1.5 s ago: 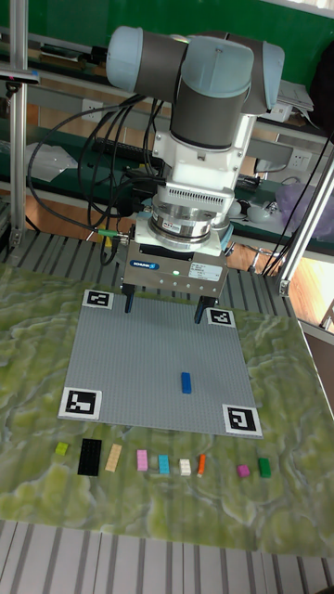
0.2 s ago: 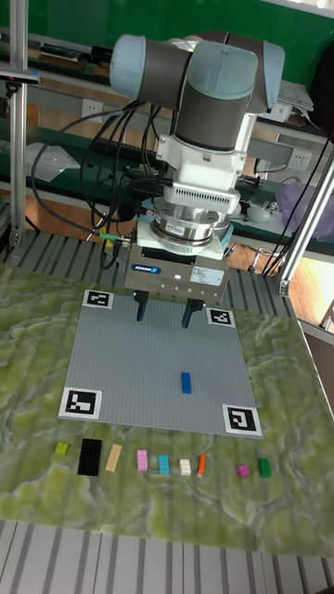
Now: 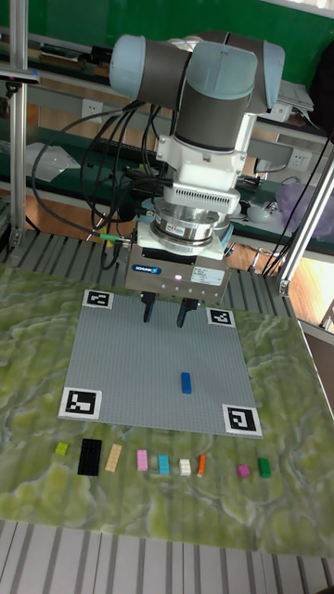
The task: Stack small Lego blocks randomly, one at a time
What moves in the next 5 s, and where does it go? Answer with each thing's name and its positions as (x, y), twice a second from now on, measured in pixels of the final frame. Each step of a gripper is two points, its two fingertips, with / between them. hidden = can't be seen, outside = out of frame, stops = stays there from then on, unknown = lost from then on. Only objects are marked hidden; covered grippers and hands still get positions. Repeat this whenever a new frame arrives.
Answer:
robot gripper: (147, 322)/(180, 327) (161, 323)/(181, 326) (175, 325)/(183, 325) (175, 330)/(183, 330) (172, 329)/(180, 330) (170, 327)/(178, 328) (167, 323)/(175, 324) (161, 336)/(175, 338) (162, 361)/(178, 362) (166, 394)/(184, 395) (170, 409)/(188, 410)

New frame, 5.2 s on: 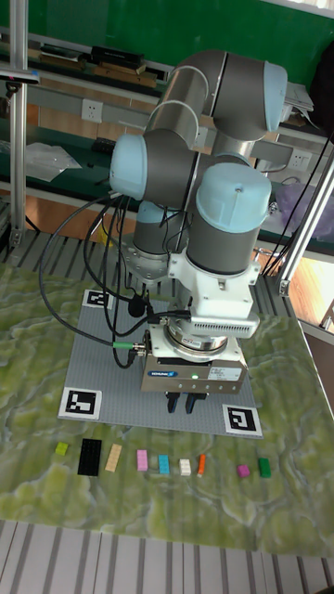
robot gripper: (171, 412)/(188, 413) (171, 417)/(189, 418) (174, 427)/(192, 427) (174, 440)/(192, 441) (163, 449)/(181, 449) (151, 456)/(168, 455) (144, 460)/(162, 459) (138, 464)/(156, 463) (132, 466)/(159, 465) (129, 467)/(159, 466) (127, 466)/(156, 466)

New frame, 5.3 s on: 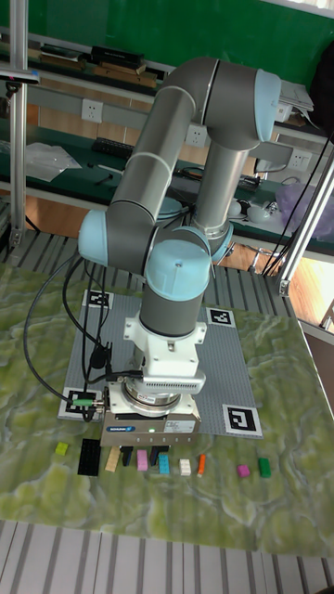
light pink Lego brick: (142, 460) (140, 460) (140, 460) (140, 460) (140, 460) (140, 460) (139, 459) (146, 448) (161, 426) (178, 406) (188, 394)
robot gripper: (126, 466)/(153, 466) (130, 465)/(149, 465) (131, 465)/(148, 465) (132, 465)/(148, 465) (132, 465)/(148, 465) (132, 465)/(147, 465) (131, 464)/(146, 464) (138, 453)/(153, 453) (154, 431)/(168, 432) (171, 411)/(185, 412) (181, 399)/(194, 400)

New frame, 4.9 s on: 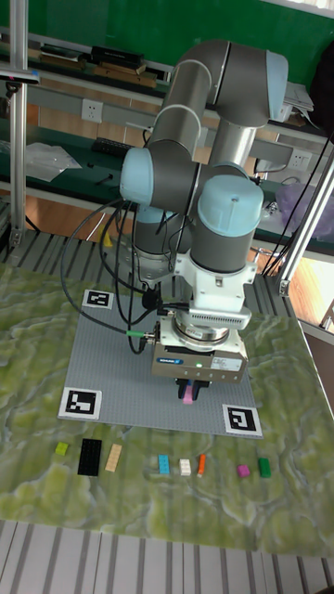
light pink Lego brick: (188, 395) (187, 395) (189, 393) (188, 384) (189, 379) (188, 378) (184, 379) (185, 380) stops
robot gripper: (181, 399)/(195, 400) (180, 399)/(194, 400) (182, 397)/(195, 398) (181, 388)/(194, 390) (182, 383)/(195, 384) (181, 381)/(194, 383) (177, 382)/(190, 383) (178, 383)/(191, 385) stops

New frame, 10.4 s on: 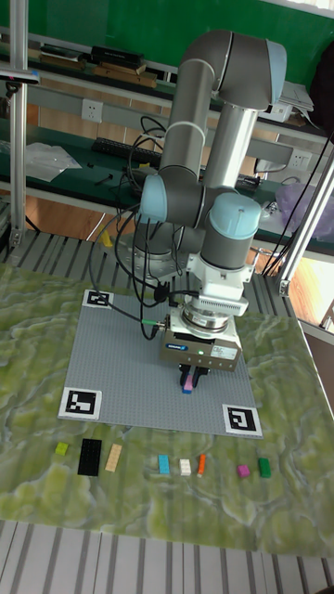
robot gripper: (183, 385)/(195, 387) (183, 385)/(195, 387) (184, 385)/(196, 386) (181, 381)/(198, 383) (178, 377)/(200, 378) (183, 373)/(208, 375) (188, 372)/(213, 375) (188, 373)/(212, 376) (187, 375)/(212, 378) (189, 376)/(213, 380) (191, 378)/(215, 381)

